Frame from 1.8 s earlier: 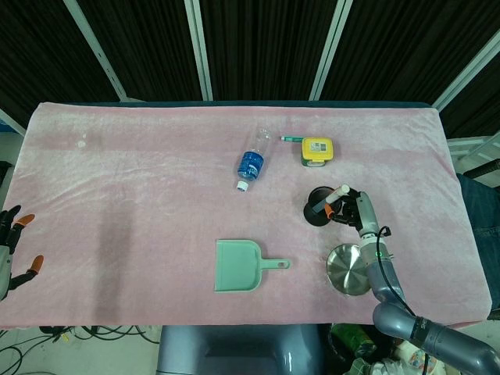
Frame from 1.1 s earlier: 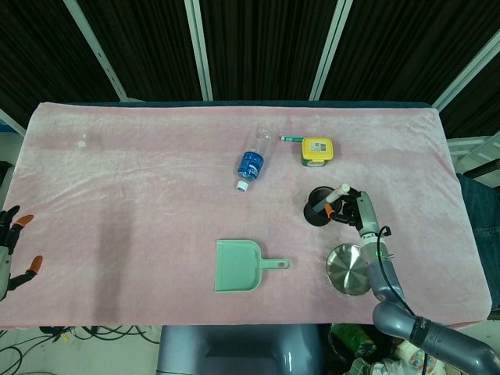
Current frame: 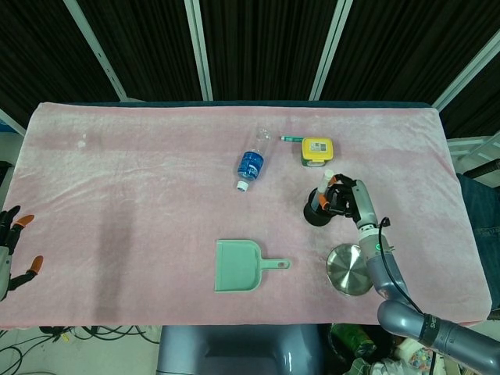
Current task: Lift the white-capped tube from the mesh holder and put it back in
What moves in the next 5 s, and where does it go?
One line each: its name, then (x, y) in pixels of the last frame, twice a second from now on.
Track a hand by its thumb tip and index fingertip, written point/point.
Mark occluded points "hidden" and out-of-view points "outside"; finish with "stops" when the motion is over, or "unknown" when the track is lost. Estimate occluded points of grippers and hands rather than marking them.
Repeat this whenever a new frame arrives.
white-capped test tube: (321, 191) (299, 181) (303, 175) (293, 190) (283, 202) (291, 190) (300, 184) (297, 196) (289, 196) (294, 185) (296, 185)
right robot hand: (320, 195)/(328, 183) (298, 187)/(305, 173) (301, 181)/(303, 166) (292, 196)/(295, 177) (282, 211)/(287, 190) (290, 198)/(291, 180) (299, 191)/(297, 176) (296, 202)/(295, 189) (287, 203)/(286, 191) (296, 189)/(292, 177) (297, 191)/(293, 178)

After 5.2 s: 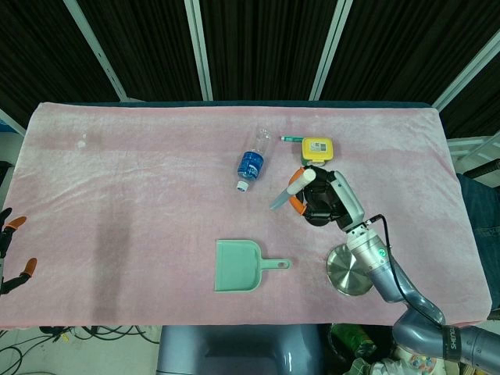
white-capped test tube: (292, 190) (299, 185) (303, 183) (312, 187) (320, 189) (324, 196) (323, 202) (321, 204) (319, 206) (315, 202) (313, 201)
right robot hand: (291, 197)/(289, 184) (300, 190)/(300, 179) (302, 189)/(305, 176) (310, 191)/(315, 178) (318, 193)/(322, 180) (323, 199)/(325, 187) (321, 205)/(323, 195) (320, 209)/(321, 199) (318, 211)/(319, 201) (318, 211)/(315, 197) (323, 205)/(319, 183)

